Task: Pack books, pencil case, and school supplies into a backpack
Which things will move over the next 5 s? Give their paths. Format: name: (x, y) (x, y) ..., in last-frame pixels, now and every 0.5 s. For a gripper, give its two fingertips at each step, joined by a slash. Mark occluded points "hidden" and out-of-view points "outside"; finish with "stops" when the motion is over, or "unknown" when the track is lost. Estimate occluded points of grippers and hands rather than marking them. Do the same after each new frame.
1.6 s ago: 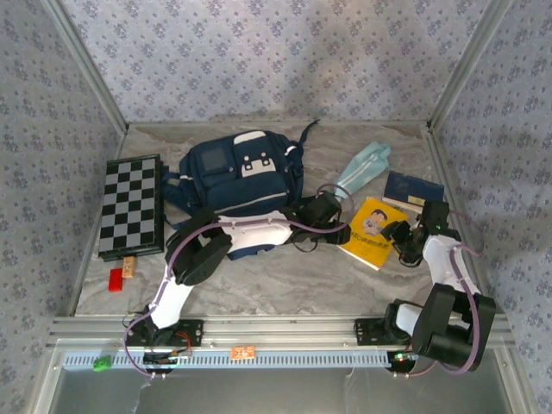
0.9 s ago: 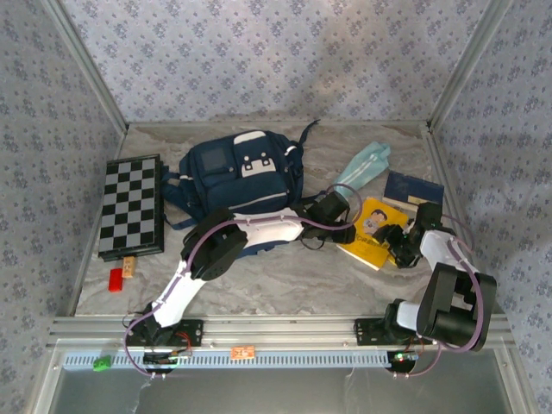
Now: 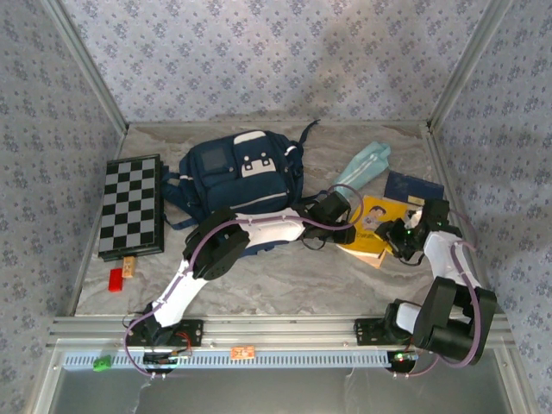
yellow book: (373, 228) (370, 222) (367, 217) (365, 211) (323, 193) (308, 186) (308, 184) (309, 183) (316, 183) (333, 192) (338, 198)
left gripper: (355, 231)/(354, 239) (345, 222)/(344, 229) (334, 213)/(333, 220) (323, 204)/(323, 210) (306, 190)/(306, 198) (293, 186)/(293, 194) (291, 185)/(290, 191) (292, 185)/(291, 191) (291, 186)/(291, 193) (279, 204)/(277, 210) (269, 225)/(263, 229)
right gripper: (374, 231)/(386, 247) (374, 227)/(383, 239) (374, 223)/(380, 232) (374, 219)/(378, 224) (339, 202)/(342, 207) (324, 194)/(332, 204) (323, 194)/(332, 206) (324, 194)/(330, 202) (328, 195)/(332, 200) (342, 202)/(345, 207) (347, 208)/(350, 212)

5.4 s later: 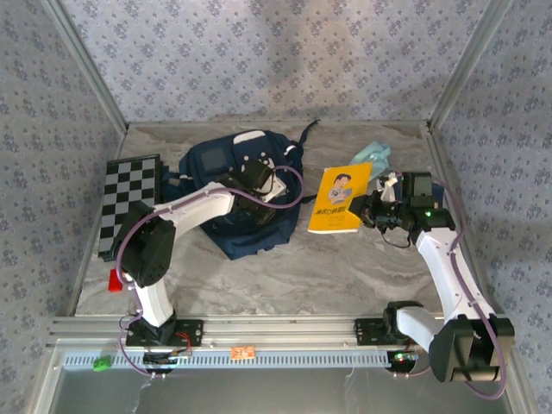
yellow book: (339, 198) (340, 200) (307, 209) (271, 204) (256, 191) (257, 191) (255, 189) (251, 184) (251, 180) hidden hidden
navy backpack: (241, 191) (241, 191) (241, 191) (241, 191) (242, 192) (242, 193) (242, 193) (242, 193) (246, 197) (251, 201) (252, 202)
left gripper: (268, 218)/(262, 223) (264, 210)/(258, 213) (263, 183)/(257, 187) (260, 175)/(254, 178) (257, 173)/(251, 176) (254, 172)/(248, 175) (254, 172)/(248, 175) (253, 172)/(247, 176) (257, 184)/(251, 188) (278, 200)/(273, 206) (299, 202)/(296, 211)
right gripper: (348, 209)/(351, 213) (348, 210)/(352, 215) (317, 216)/(320, 220) (281, 211)/(284, 215) (265, 199)/(269, 203) (263, 201)/(268, 206) (262, 212)/(264, 219) (263, 214)/(264, 221) (287, 208)/(288, 216) (343, 201)/(345, 207) (380, 184)/(389, 193)

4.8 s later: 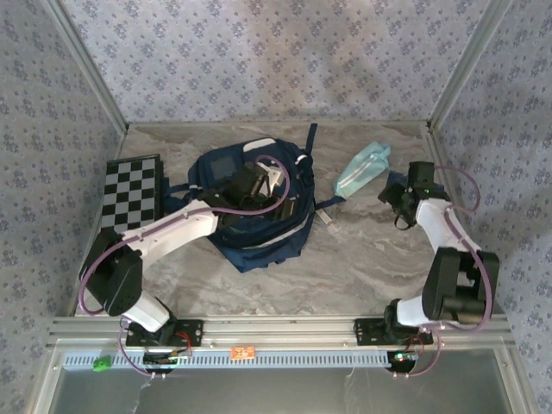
dark blue book: (413, 194) (413, 194) (413, 194) (404, 208) (401, 210) (401, 210) (401, 211) (397, 250) (392, 252) (372, 250) (364, 250)
left gripper: (295, 204)/(292, 214) (305, 198)/(304, 207) (309, 196)/(307, 204) (309, 198)/(307, 206) (309, 203)/(307, 211) (324, 200)/(323, 209) (328, 204)/(326, 212) (328, 211)/(326, 220) (350, 222)/(348, 231) (352, 225)/(350, 234) (349, 231)/(348, 239)
right gripper: (378, 197)/(383, 202) (383, 166)/(398, 179) (382, 179)/(405, 196) (376, 207)/(398, 219) (357, 225)/(380, 238) (374, 183)/(403, 198) (374, 185)/(401, 204) (366, 230)/(392, 246) (401, 226)/(417, 248) (378, 226)/(401, 250) (368, 235)/(392, 258)

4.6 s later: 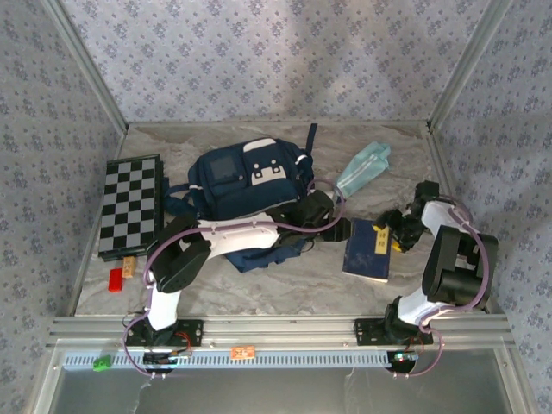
dark blue book: (367, 249) (363, 250) (360, 250) (357, 250) (356, 250) (356, 248) (356, 246) (366, 229) (348, 216) (324, 203) (300, 191)
left gripper: (352, 226)/(350, 235) (349, 233)/(347, 241) (345, 240)/(344, 247) (344, 242)/(343, 249) (343, 241)/(342, 249) (343, 241)/(342, 249) (343, 241)/(342, 249) (340, 224)/(340, 232) (322, 211)/(322, 219) (302, 200)/(301, 207) (281, 188)/(279, 196)
right gripper: (373, 226)/(398, 250) (367, 237)/(391, 259) (361, 248)/(385, 269) (357, 253)/(381, 273) (356, 254)/(379, 273) (357, 250)/(374, 262) (362, 249)/(367, 254) (369, 231)/(373, 236) (353, 220)/(358, 225) (333, 211)/(337, 215) (312, 202)/(316, 206)

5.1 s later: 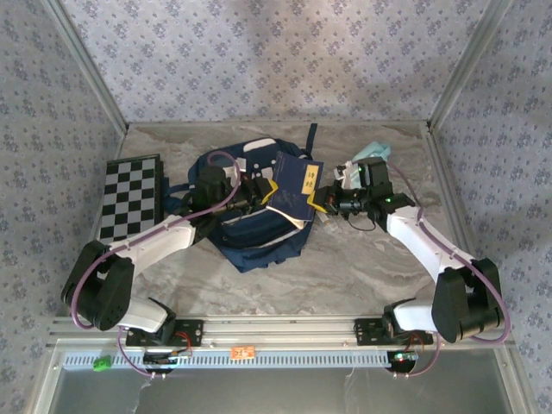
dark blue book: (295, 188) (300, 180) (304, 173) (306, 169) (322, 182) (348, 207) (349, 217) (337, 217) (309, 215) (280, 208) (267, 200)
left gripper: (277, 185)/(275, 193) (281, 180)/(279, 188) (286, 175)/(284, 183) (285, 174)/(284, 181) (286, 200)/(284, 208) (292, 239)/(287, 245) (288, 241)/(282, 245) (282, 225)/(276, 229) (274, 202)/(268, 207) (269, 182)/(263, 188) (265, 178)/(259, 183)
right gripper: (308, 200)/(312, 204) (309, 191)/(315, 201) (309, 182)/(318, 198) (311, 180)/(319, 195) (326, 198)/(331, 203) (349, 223)/(353, 228) (350, 234)/(355, 238) (339, 233)/(344, 237) (314, 230)/(319, 235) (285, 222)/(290, 226) (274, 209)/(280, 214)

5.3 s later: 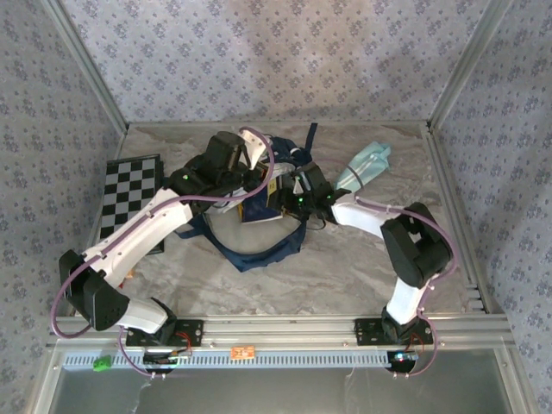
dark blue book: (260, 195) (260, 195) (257, 185) (259, 183) hidden hidden hidden hidden hidden hidden hidden
navy backpack: (250, 201) (250, 201) (250, 201) (251, 202) (252, 202) (253, 203) (253, 203) (255, 203) (259, 193) (265, 193) (270, 193)
left gripper: (263, 176)/(257, 181) (263, 176)/(257, 181) (263, 176)/(257, 181) (267, 191)/(260, 196) (257, 197)/(254, 204) (232, 197)/(232, 204) (207, 194)/(210, 200) (205, 200)/(206, 206) (213, 202)/(213, 208) (226, 210)/(225, 216) (235, 220)/(232, 226)
right gripper: (268, 201)/(276, 207) (267, 225)/(269, 231) (270, 204)/(272, 211) (287, 217)/(288, 225) (290, 219)/(290, 228) (272, 221)/(272, 229) (256, 227)/(257, 235) (265, 227)/(266, 235) (278, 205)/(279, 213) (276, 214)/(277, 222) (249, 247)/(253, 253)

